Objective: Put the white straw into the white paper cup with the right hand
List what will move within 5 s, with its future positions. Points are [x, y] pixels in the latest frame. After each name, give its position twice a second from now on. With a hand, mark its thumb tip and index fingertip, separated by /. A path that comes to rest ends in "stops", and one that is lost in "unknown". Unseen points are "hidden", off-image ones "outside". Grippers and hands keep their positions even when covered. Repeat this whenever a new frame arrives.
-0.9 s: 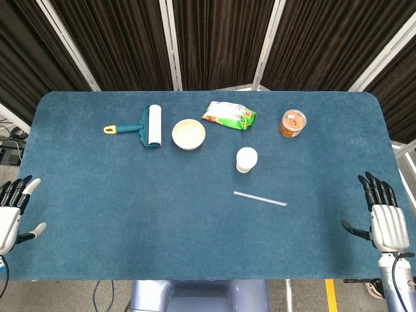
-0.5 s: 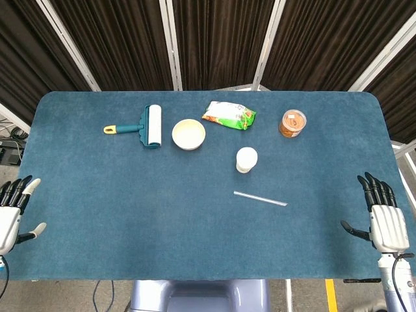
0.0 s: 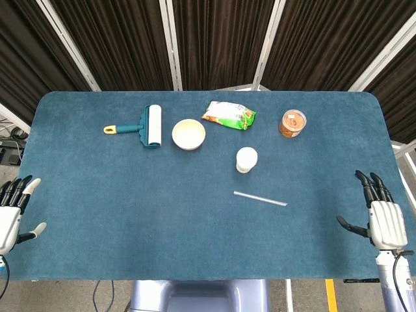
white straw: [261, 198] [261, 198] [261, 198] [261, 198] [261, 198] [261, 198] [261, 198] [261, 198] [261, 201] [266, 201] [278, 182]
right robot hand: [337, 217]/[356, 172] [306, 204]/[309, 179] [262, 205]/[265, 189] [252, 207]/[255, 194] [251, 208]/[253, 198] [249, 206]/[250, 197] [249, 204]/[250, 195] [253, 202]/[255, 194] [254, 203]/[256, 197] [259, 201]/[262, 196] [272, 180]/[275, 176]

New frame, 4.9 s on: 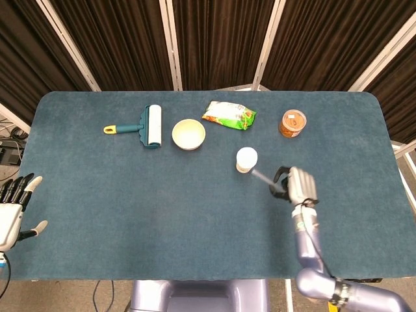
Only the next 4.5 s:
white straw: [278, 188] [278, 158] [265, 134] [270, 131] [271, 132] [265, 135] [262, 138] [258, 148] [256, 153] [252, 162]
right robot hand: [271, 187]/[274, 181] [275, 154]/[280, 153] [264, 130]/[270, 129] [269, 128]/[275, 129] [270, 129]/[275, 130] [263, 133]/[268, 133] [261, 135]/[266, 136] [259, 140]/[266, 137] [265, 140]/[273, 134] [299, 137]/[309, 128]

